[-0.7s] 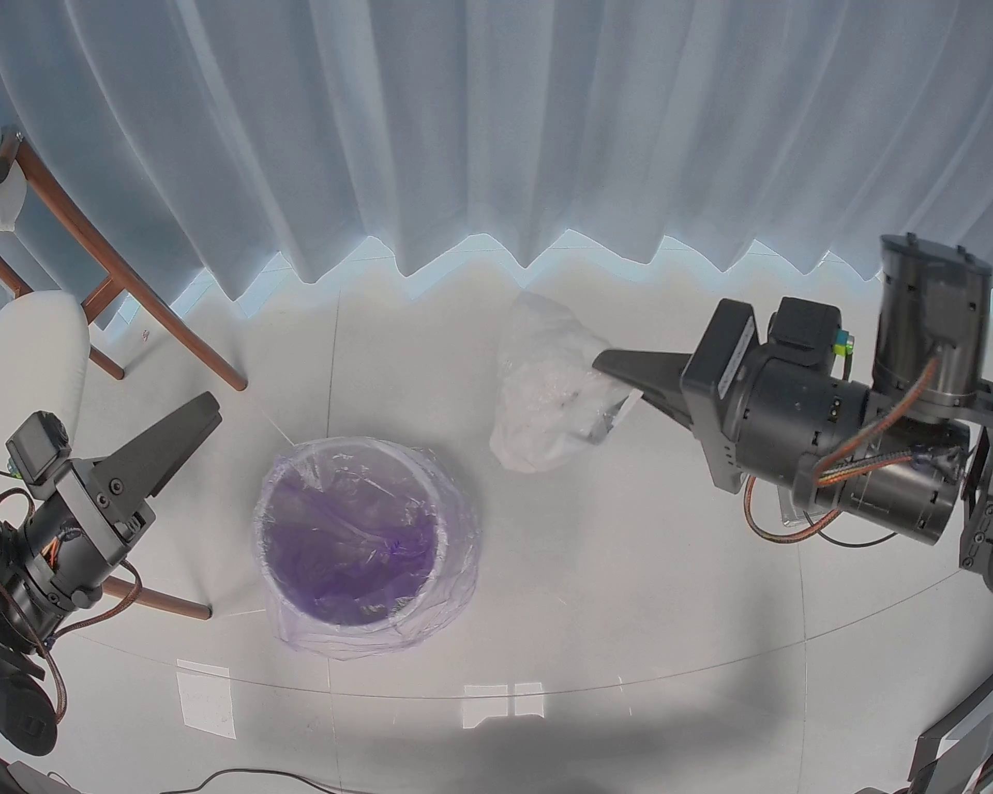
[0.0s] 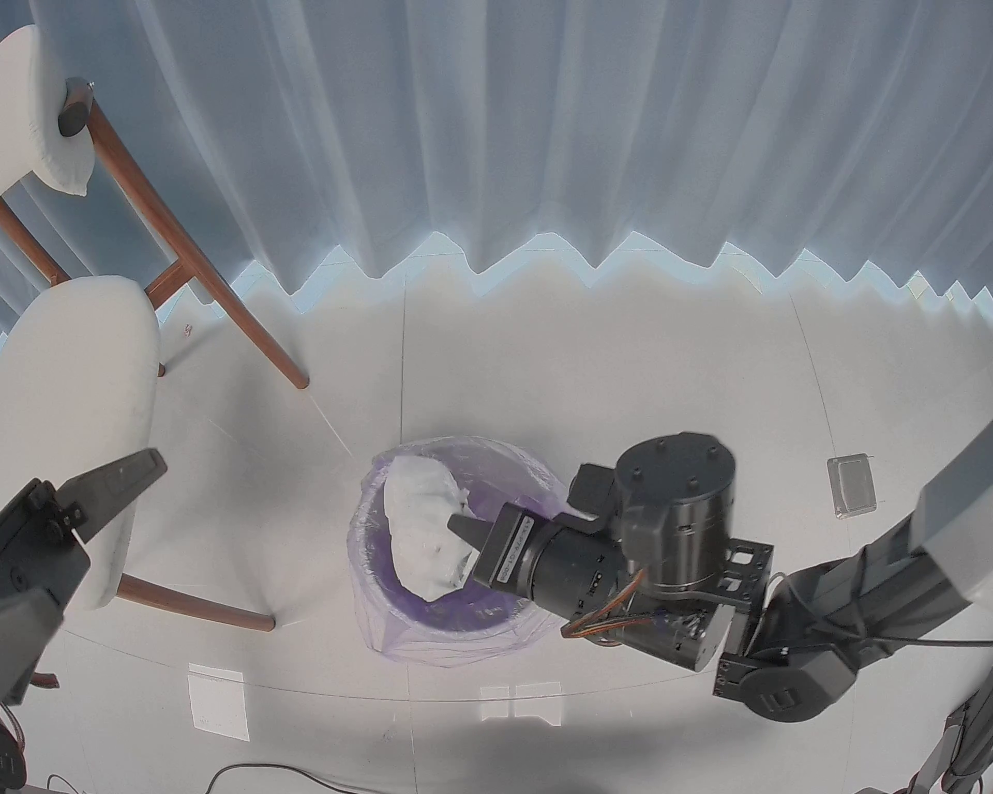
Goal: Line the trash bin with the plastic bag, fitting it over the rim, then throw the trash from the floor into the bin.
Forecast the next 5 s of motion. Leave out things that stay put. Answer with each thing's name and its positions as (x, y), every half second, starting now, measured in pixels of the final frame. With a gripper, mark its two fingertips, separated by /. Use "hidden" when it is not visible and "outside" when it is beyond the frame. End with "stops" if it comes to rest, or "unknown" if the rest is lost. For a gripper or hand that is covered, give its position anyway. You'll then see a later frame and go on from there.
crumpled white plastic trash: (430, 526) (443, 546) (455, 566) (466, 582) stops
robot's left gripper: (149, 457)/(43, 602) (88, 462)/outside (72, 455)/outside (73, 459)/outside (68, 441)/outside (12, 380)/outside (50, 602)/(95, 654) (192, 769)/outside outside outside (125, 728)/outside
robot's right gripper: (458, 523)/(464, 526) (488, 569)/(494, 570) (505, 574)/(510, 576) (471, 530)/(536, 551) (634, 338)/(699, 373) (922, 413)/(960, 420) (955, 617)/outside (941, 659)/(987, 621) (966, 639)/(975, 635) (986, 622)/(927, 677) (960, 652)/(947, 656)

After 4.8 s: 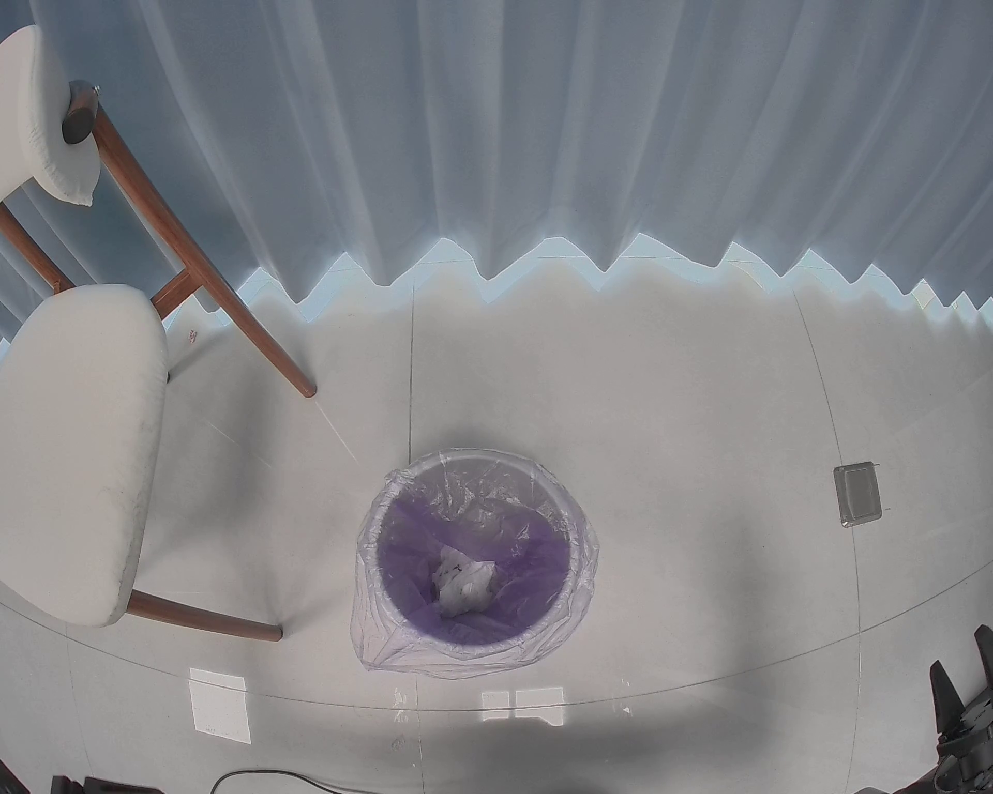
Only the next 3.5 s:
robot's left gripper: outside (60, 663)/(117, 712) (47, 666)/(117, 704) stops
robot's right gripper: (978, 632)/(933, 670) (948, 653)/(983, 630) (947, 652)/outside (941, 659)/outside stops

